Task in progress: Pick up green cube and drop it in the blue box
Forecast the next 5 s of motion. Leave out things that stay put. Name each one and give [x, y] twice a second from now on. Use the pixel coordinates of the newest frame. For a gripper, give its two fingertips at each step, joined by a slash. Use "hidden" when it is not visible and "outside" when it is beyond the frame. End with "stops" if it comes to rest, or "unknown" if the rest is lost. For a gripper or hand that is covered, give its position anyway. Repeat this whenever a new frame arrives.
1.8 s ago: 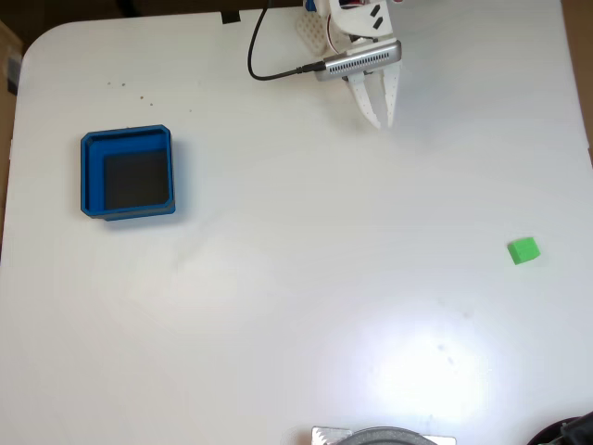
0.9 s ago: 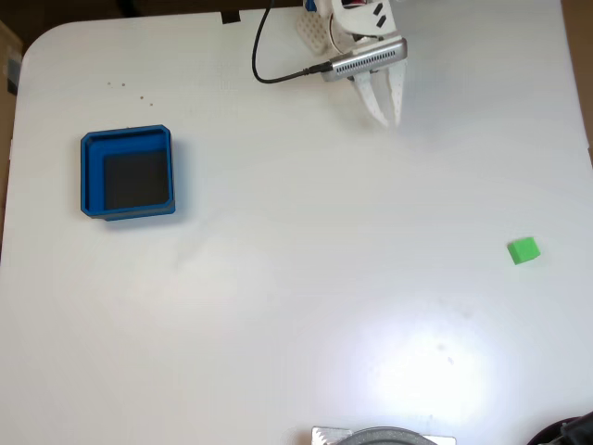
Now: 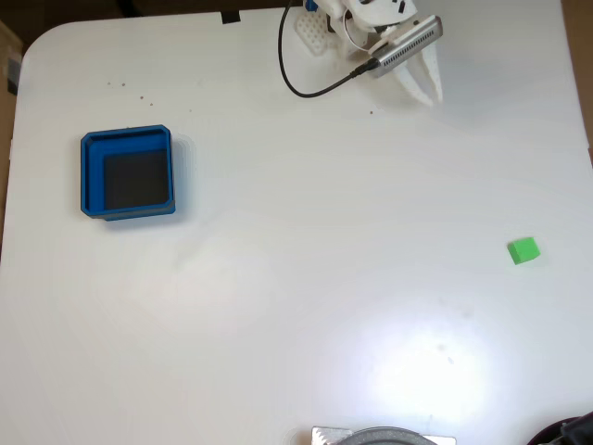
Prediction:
gripper: [436, 105]/[435, 106] [440, 102]/[439, 103] [470, 104]/[469, 105] [502, 129]/[500, 130] [526, 166]/[525, 167] [534, 186]/[533, 187] [532, 194]/[530, 195] [532, 201]/[530, 202] [541, 194]/[540, 195] [541, 194]/[539, 195] [541, 195]/[523, 206]

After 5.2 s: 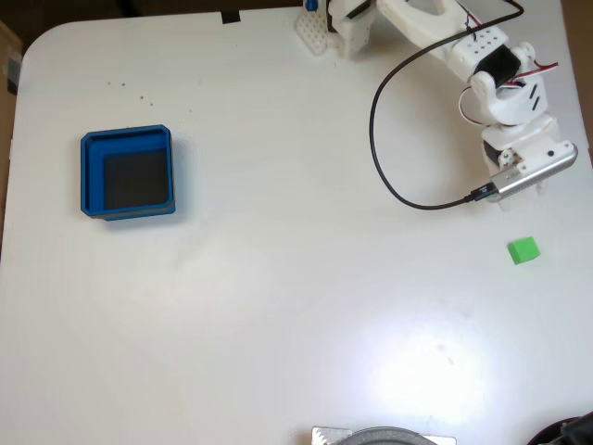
gripper: [541, 195]/[520, 208] [550, 195]/[528, 209] [556, 213]/[534, 227] [548, 221]/[527, 234] [552, 224]/[530, 237] [536, 234]/[515, 246] [536, 241]/[516, 253] [537, 241]/[516, 253] [541, 248]/[521, 260] stops

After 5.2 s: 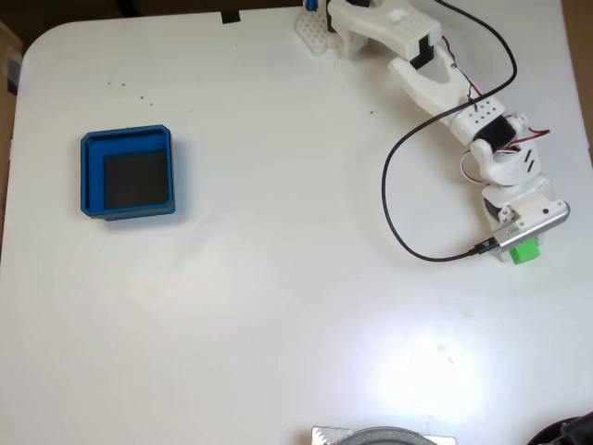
green cube: [524, 250] [524, 250] [527, 250] [524, 234] [516, 208] [508, 182] [480, 162] [443, 172] [417, 159] [301, 135] [226, 115]
gripper: [541, 248]/[521, 260] [541, 248]/[522, 259] [541, 247]/[531, 253] [541, 247]/[531, 253] [537, 218]/[527, 225] [518, 179]/[508, 186] [490, 153]/[479, 159] [448, 171]/[436, 175] [439, 157]/[426, 161] [321, 137]/[307, 135] [243, 121]/[231, 116]

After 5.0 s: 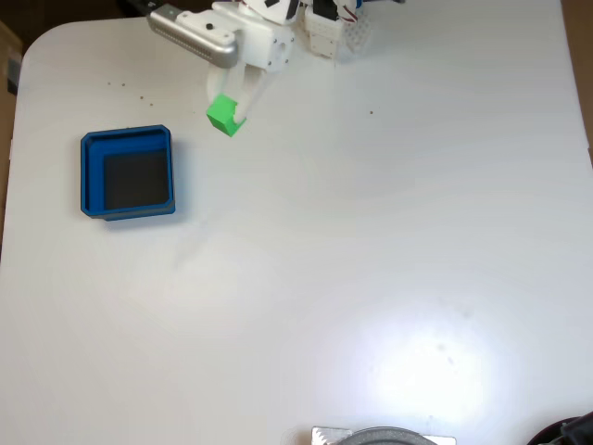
green cube: [226, 115] [158, 138] [140, 150] [121, 161] [115, 167] [112, 171] [113, 172] [121, 169] [130, 166] [136, 164] [136, 164]
gripper: [243, 121]/[231, 116] [171, 145]/[161, 138] [125, 168]/[118, 159] [117, 170]/[111, 161] [121, 173]/[114, 164] [114, 180]/[108, 172] [114, 181]/[108, 173] [114, 181]/[102, 164] [113, 181]/[100, 162] [101, 170]/[92, 157] [92, 111]/[90, 108]

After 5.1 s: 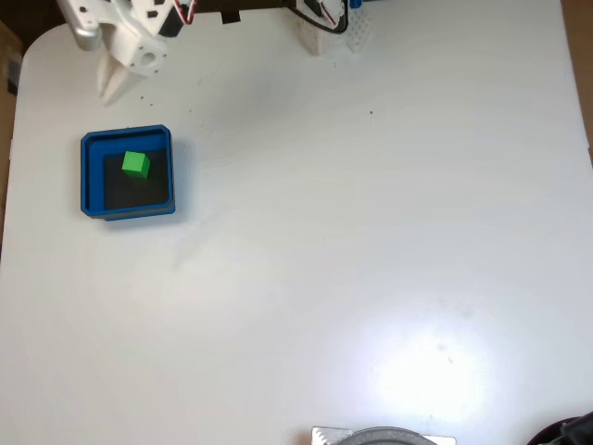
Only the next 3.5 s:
gripper: [107, 104]/[105, 102] [163, 83]/[161, 80] [189, 82]/[187, 79] [230, 97]/[228, 95] [264, 119]/[261, 118] [350, 135]/[348, 135] [375, 131]/[372, 132] unknown

